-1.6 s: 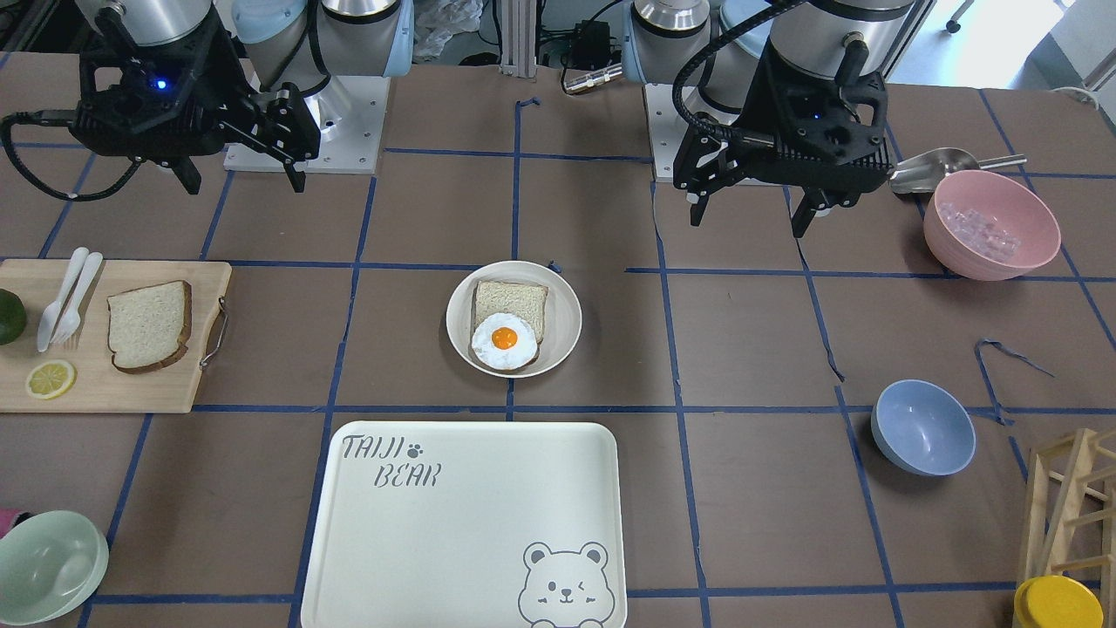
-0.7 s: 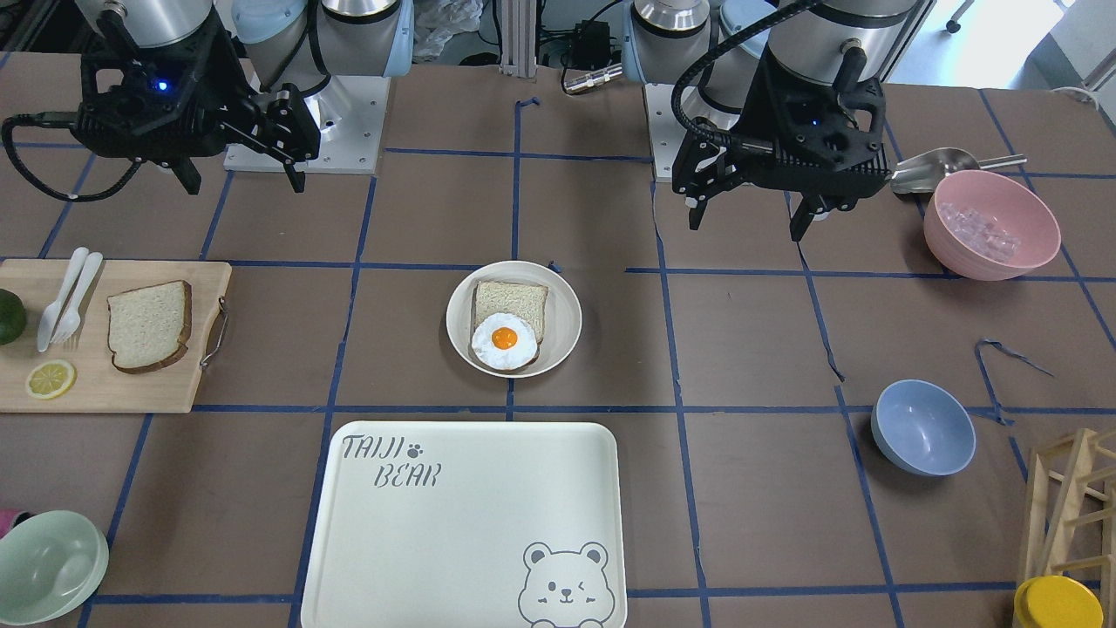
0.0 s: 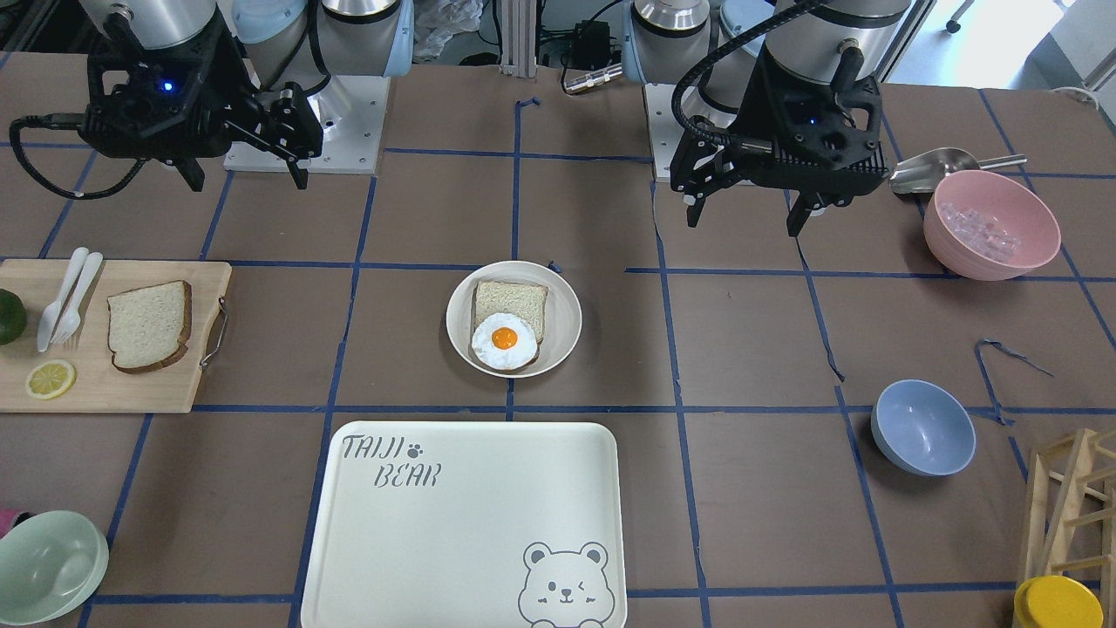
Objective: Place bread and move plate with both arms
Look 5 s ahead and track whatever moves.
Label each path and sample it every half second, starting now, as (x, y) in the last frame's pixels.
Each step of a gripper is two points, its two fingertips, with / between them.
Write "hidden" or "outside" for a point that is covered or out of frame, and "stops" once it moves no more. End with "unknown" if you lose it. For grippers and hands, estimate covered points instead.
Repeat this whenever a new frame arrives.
robot's right gripper: (300, 183)/(206, 185) (299, 184)/(205, 186) (298, 185)/(203, 187) (249, 196)/(153, 190) (154, 220)/(67, 205) (146, 280)/(74, 264) (171, 324)/(106, 309) (183, 345)/(125, 330) (189, 351)/(142, 338) (189, 357)/(142, 344) (189, 360)/(145, 348)

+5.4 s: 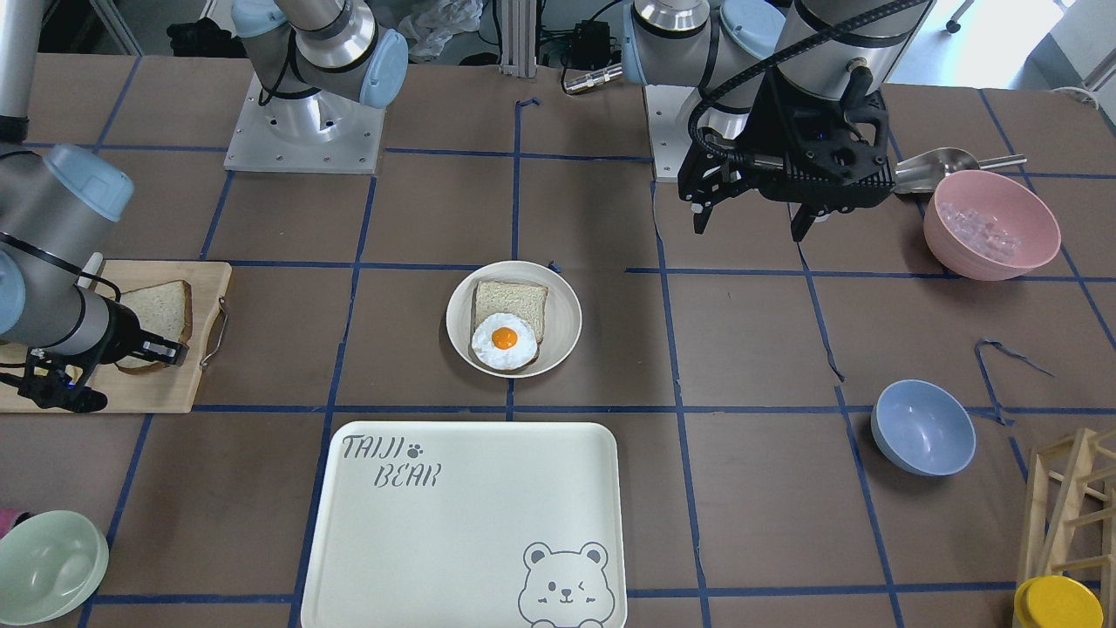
plain bread slice: (150, 326) (150, 323) (151, 319) (156, 314) (187, 307) (314, 304) (410, 302) (449, 303) (489, 303) (509, 311) (511, 324)
robot's right gripper: (185, 359)/(154, 350) (174, 354)/(167, 352) (167, 349)/(164, 347) (162, 326)/(160, 325) (189, 316)/(187, 315) (303, 312)/(302, 311) (445, 309)/(444, 308) (508, 306)/(506, 305) (511, 306)/(510, 305) (511, 310)/(509, 308) (519, 329)/(498, 310)

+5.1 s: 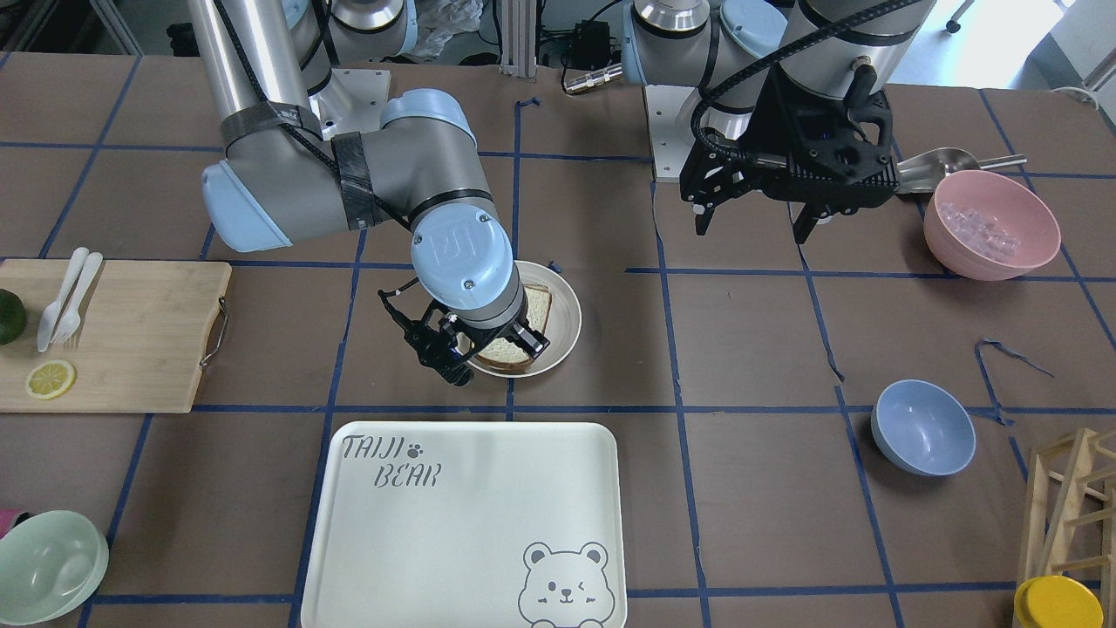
robot's left gripper: (793, 232)/(703, 226) (793, 232)/(703, 226) (791, 231)/(701, 225) (772, 230)/(684, 225) (725, 260)/(648, 256) (657, 303)/(593, 301) (630, 312)/(572, 317) (613, 312)/(558, 318) (605, 314)/(558, 319) (589, 316)/(566, 319) (570, 316)/(565, 316)
robot's right gripper: (522, 334)/(496, 310) (503, 351)/(446, 314) (382, 318)/(307, 297) (281, 230)/(192, 225) (267, 183)/(174, 179) (272, 184)/(181, 181) (273, 187)/(182, 185) stops

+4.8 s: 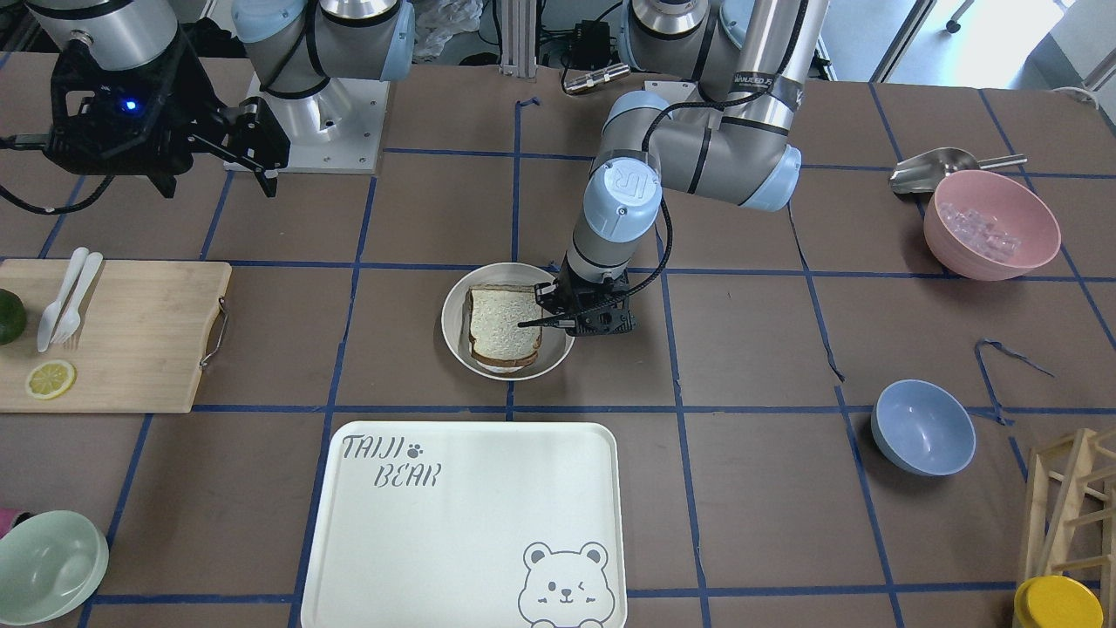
plain bread slice: (504, 324) (496, 333) (489, 339) (485, 342) (479, 349) (476, 383) (477, 444) (478, 505) (479, 529) stops
round white plate: (507, 321) (501, 327) (497, 332) (496, 335) (491, 342) (489, 375) (491, 433) (493, 491) (493, 516) stops
bread slice with egg topping: (504, 326) (497, 333) (491, 339) (488, 342) (483, 349) (480, 382) (481, 439) (483, 497) (484, 521) stops
robot's left gripper: (574, 315)/(566, 316) (567, 319)/(564, 320) (561, 324)/(557, 324) (561, 325)/(558, 325) (563, 329)/(560, 328) (554, 346)/(551, 346) (539, 416)/(535, 416) (567, 480)/(564, 480) (572, 500)/(569, 500) stops

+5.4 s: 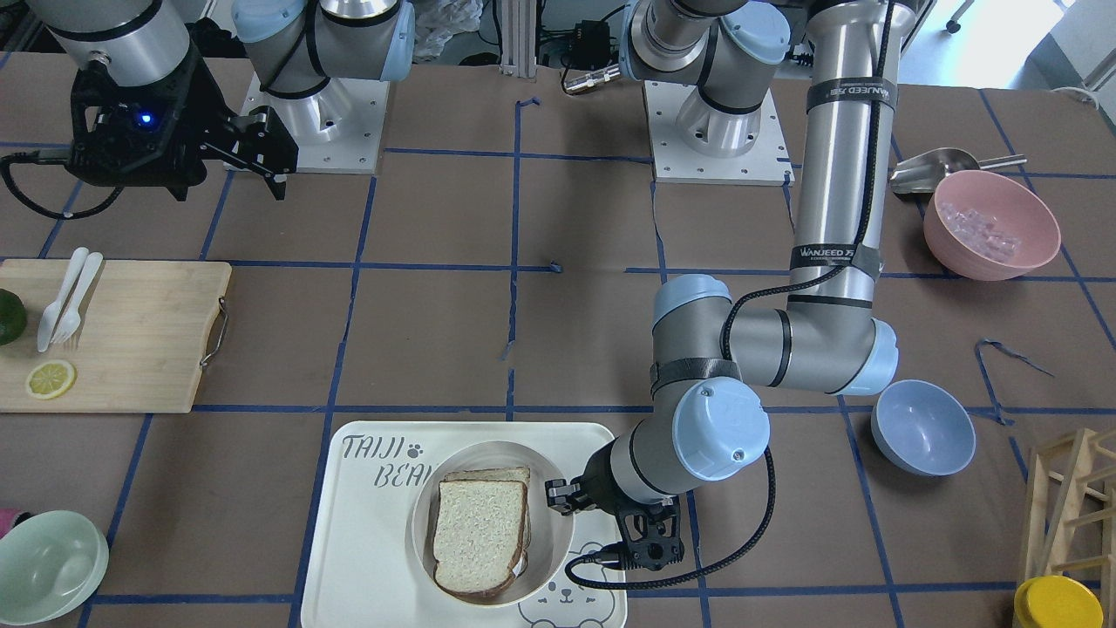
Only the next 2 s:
robot's left gripper: (569, 505)/(566, 505) (583, 504)/(550, 508) (611, 476)/(541, 478) (715, 346)/(630, 342) (791, 235)/(700, 231)

